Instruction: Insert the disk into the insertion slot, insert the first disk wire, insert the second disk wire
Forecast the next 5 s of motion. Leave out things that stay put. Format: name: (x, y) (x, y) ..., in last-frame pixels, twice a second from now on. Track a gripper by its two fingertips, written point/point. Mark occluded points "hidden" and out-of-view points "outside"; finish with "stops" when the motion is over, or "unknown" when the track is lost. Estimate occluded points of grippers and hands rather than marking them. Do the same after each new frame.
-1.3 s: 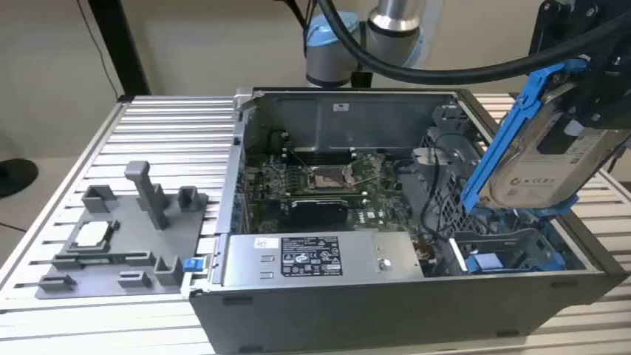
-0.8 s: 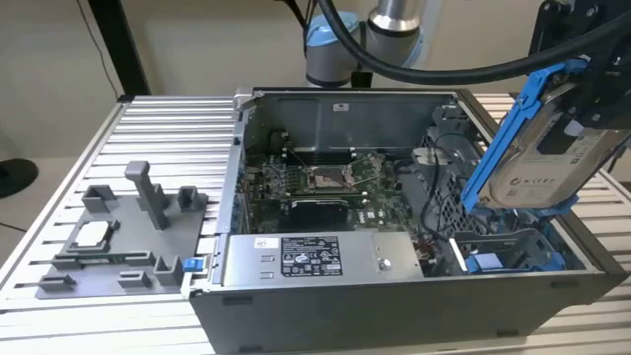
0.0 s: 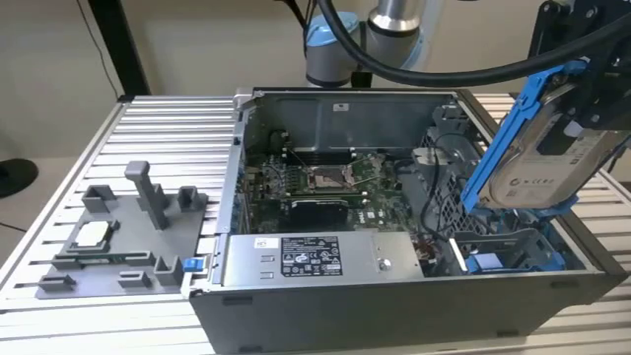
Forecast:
hard disk in blue caddy: (542, 141) (539, 147) (536, 154) (533, 160) (530, 166) (528, 169) (527, 172) (525, 177) (523, 182) (522, 187) (520, 190)
gripper: (538, 144)/(538, 144) (537, 150)/(537, 150) (535, 158)/(535, 158) (531, 166)/(531, 166) (528, 171)/(528, 171) (527, 172)/(527, 172) (526, 176)/(526, 176) (523, 182)/(523, 182) (522, 185)/(522, 185) (521, 189)/(521, 189) (519, 192)/(519, 192)

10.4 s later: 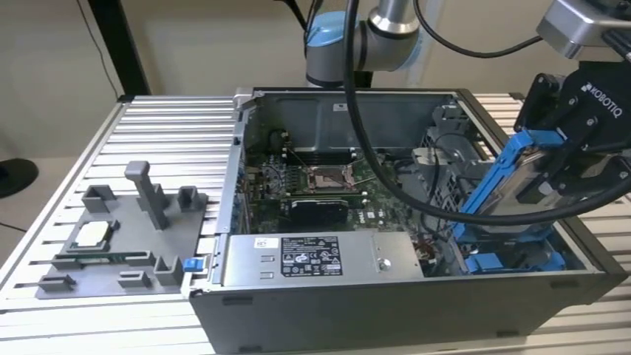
hard disk in blue caddy: (521, 188) (523, 192) (525, 196) (524, 198) (523, 201) (519, 205) (515, 210) (513, 215) (510, 219) (505, 229) (489, 258)
gripper: (520, 190)/(520, 190) (525, 195)/(525, 195) (525, 197)/(525, 197) (525, 199)/(525, 199) (524, 202)/(524, 202) (522, 206)/(522, 206) (519, 211)/(519, 211) (515, 217)/(515, 217) (513, 220)/(513, 220) (512, 221)/(512, 221) (502, 183)/(540, 251)

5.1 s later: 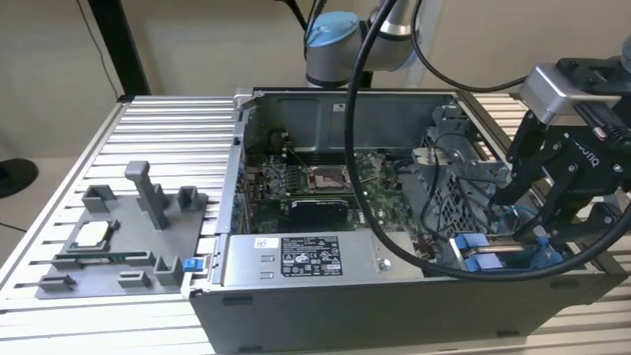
gripper: (502, 183)/(540, 251) (508, 173)/(549, 241) (512, 165)/(555, 233) stops

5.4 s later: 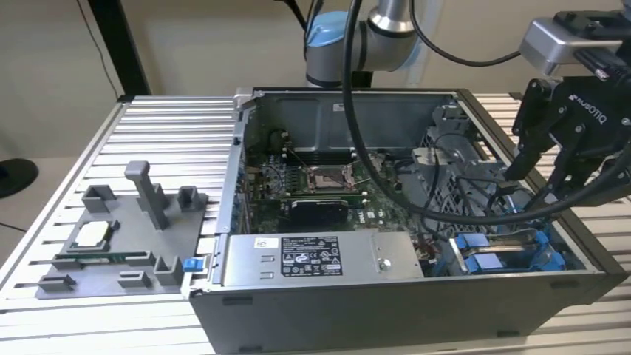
gripper: (509, 157)/(551, 219) (505, 154)/(547, 213) (500, 157)/(542, 216) (494, 155)/(534, 211) (492, 156)/(535, 211) (507, 189)/(507, 189) (506, 189)/(506, 189) (506, 189)/(506, 189) (507, 189)/(507, 189) (507, 190)/(507, 190) (508, 195)/(508, 195)

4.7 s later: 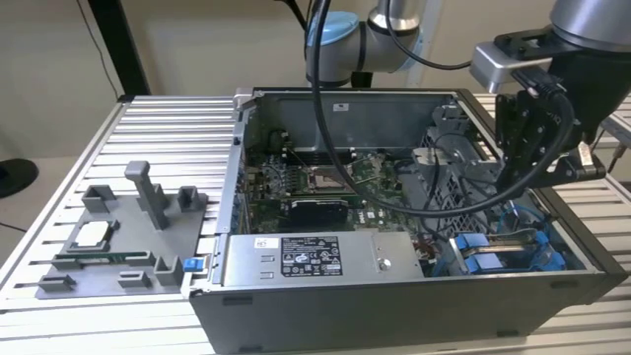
black disk wire: (484, 187) (485, 190) (485, 192) (486, 193) (486, 194) (487, 196) (488, 197) (490, 197) stops
gripper: (507, 192)/(507, 192) (509, 197)/(509, 197) (509, 199)/(509, 199) (509, 199)/(509, 199) (509, 200)/(509, 200) (510, 205)/(510, 205) (513, 212)/(513, 212) (518, 217)/(518, 217) stops

